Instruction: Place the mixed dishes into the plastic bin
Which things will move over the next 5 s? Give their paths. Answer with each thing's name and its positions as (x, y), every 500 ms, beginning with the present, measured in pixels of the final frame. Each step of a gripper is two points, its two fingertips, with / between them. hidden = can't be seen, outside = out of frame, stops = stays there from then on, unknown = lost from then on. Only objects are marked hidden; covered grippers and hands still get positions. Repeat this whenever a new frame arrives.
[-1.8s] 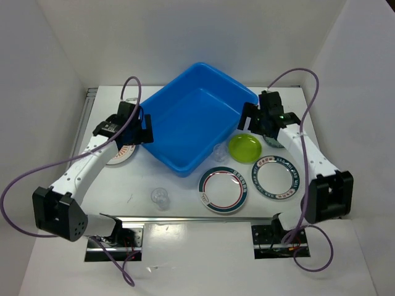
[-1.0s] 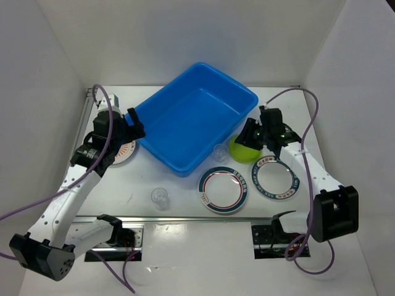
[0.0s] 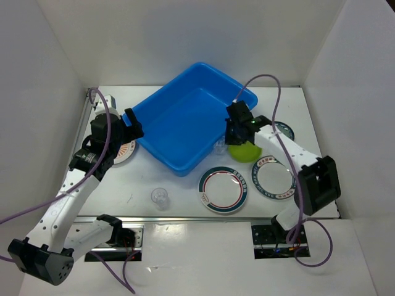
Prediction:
clear plastic cup: (220, 146) (232, 120) (217, 97) (210, 99) (204, 101) stops
robot's left gripper: (119, 130)/(139, 124) (117, 130)/(138, 124) (116, 130)/(137, 123) (117, 132)/(138, 125) (119, 132)/(140, 126) (114, 134)/(134, 126) (100, 152)/(110, 139) (111, 178)/(115, 162) (111, 176)/(111, 160) stops
robot's right gripper: (228, 143)/(228, 143) (241, 116)/(241, 116) (226, 92)/(226, 92) (221, 98)/(221, 98) (211, 100)/(212, 100) (207, 84)/(218, 85) (231, 88)/(245, 89) (242, 121)/(255, 122) (243, 127)/(256, 128) (243, 131)/(257, 131) (244, 132)/(258, 133)

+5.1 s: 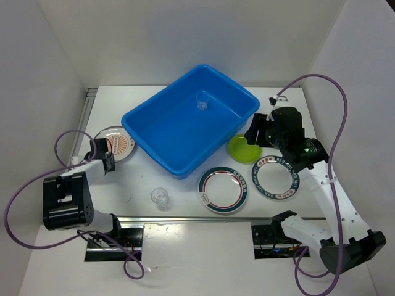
plate with orange sunburst pattern: (114, 144) (110, 144) (91, 133) (107, 95) (163, 112) (180, 126) (190, 134) stops
robot's left gripper: (110, 164)/(109, 159) (105, 155)/(105, 155) (87, 149)/(87, 149) (79, 116)/(79, 116) (144, 117)/(144, 117) (168, 126)/(168, 126) (170, 133)/(172, 132) (165, 140)/(171, 136) (162, 95)/(172, 88) (161, 118)/(172, 112) (162, 119)/(174, 113)
robot's right gripper: (246, 134)/(259, 135) (246, 137)/(260, 138) (245, 138)/(259, 139) (244, 139)/(257, 139) (243, 139)/(256, 140) (243, 139)/(256, 140) (243, 139)/(256, 140) (242, 142)/(255, 142) (230, 158)/(242, 158) (217, 209)/(229, 211) (219, 209)/(231, 217)

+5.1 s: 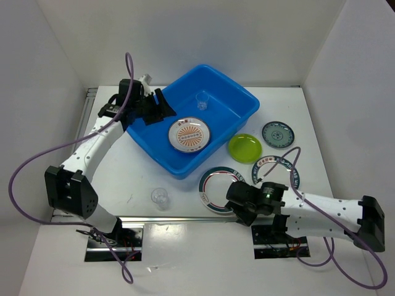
white plate with green and red rim: (223, 190) (223, 190) (223, 192) (217, 190) (210, 188) (210, 186) (215, 181) (221, 173) (216, 175) (209, 187) (191, 167)
robot's left gripper: (164, 119)/(176, 114) (166, 121)/(177, 116) (166, 121)/(177, 117) (166, 121)/(177, 117) (167, 124)/(178, 119) (167, 124)/(179, 120) (167, 123)/(177, 119) (164, 120)/(174, 116) (163, 118)/(173, 115) (161, 121)/(171, 117) (146, 114)/(157, 109)
robot's right gripper: (226, 210)/(237, 220) (225, 206)/(232, 213) (229, 208)/(236, 215) (227, 203)/(231, 208) (227, 201)/(228, 202) (229, 196)/(229, 197) (233, 186)/(233, 186) (242, 182)/(242, 182) (237, 181)/(237, 181) (235, 187)/(235, 187) (213, 158)/(213, 158)

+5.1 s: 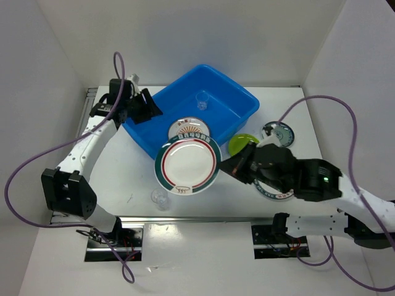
white plate with green and red rim: (188, 164) (201, 128) (202, 128) (191, 127) (188, 128) (185, 131) stops
robot's left gripper: (151, 118)/(162, 113) (141, 108)/(152, 102) (143, 113)/(154, 107) (144, 113)/(155, 107) (145, 113)/(156, 107) (146, 114)/(156, 108) (152, 115)/(162, 111) (209, 152)/(221, 153) (230, 185)/(242, 185) (243, 192)/(255, 190) (252, 184)/(259, 182)
robot's right gripper: (218, 164)/(218, 164) (223, 122)/(223, 122) (217, 125)/(217, 125) (210, 124)/(210, 124) (207, 127)/(210, 128) (206, 126)/(216, 127) (275, 93)/(286, 100) (289, 116)/(300, 124) (306, 111)/(317, 121) stops

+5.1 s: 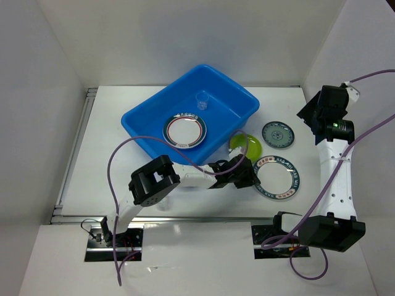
white plate with lettered dark green rim: (275, 178) (277, 178) (277, 178) (239, 146) (186, 98) (181, 119) (186, 127) (189, 129) stops
robot's left gripper: (252, 184)/(259, 182) (257, 182)/(258, 182) (257, 179)/(257, 179) (240, 122)/(240, 122) (165, 101)/(165, 101) (164, 127)/(164, 127) (169, 132)/(172, 131) (167, 139)/(175, 135) (163, 107)/(175, 101) (162, 102)/(175, 97) (163, 130)/(177, 125)
robot's right gripper: (305, 113)/(317, 123) (304, 115)/(316, 125) (304, 115)/(316, 125) (310, 107)/(323, 118) (306, 108)/(319, 118) (306, 108)/(318, 118) (305, 107)/(318, 118) (295, 116)/(307, 125) (269, 148)/(280, 156) (257, 159)/(265, 168) (251, 154)/(257, 162)

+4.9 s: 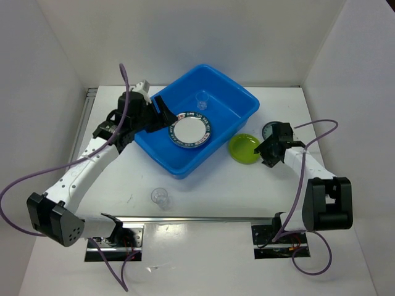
lime green plate: (245, 148) (245, 148) (245, 147) (245, 147) (245, 147) (244, 147) (249, 146) (262, 140) (227, 121) (190, 121) (184, 125)
robot's left gripper: (164, 122)/(177, 118) (162, 128)/(176, 124) (162, 130)/(175, 126) (161, 130)/(175, 126) (161, 130)/(175, 126) (160, 131)/(174, 127) (160, 131)/(174, 127) (161, 132)/(176, 129) (161, 127)/(177, 124) stops
robot's right gripper: (255, 153)/(262, 161) (250, 154)/(255, 160) (253, 157)/(256, 160) (253, 158)/(255, 161) (252, 157)/(253, 160) (248, 158)/(249, 162) (250, 158)/(250, 158) (263, 159)/(263, 159) (236, 116)/(236, 116) (201, 128)/(201, 128) (202, 128)/(202, 128)

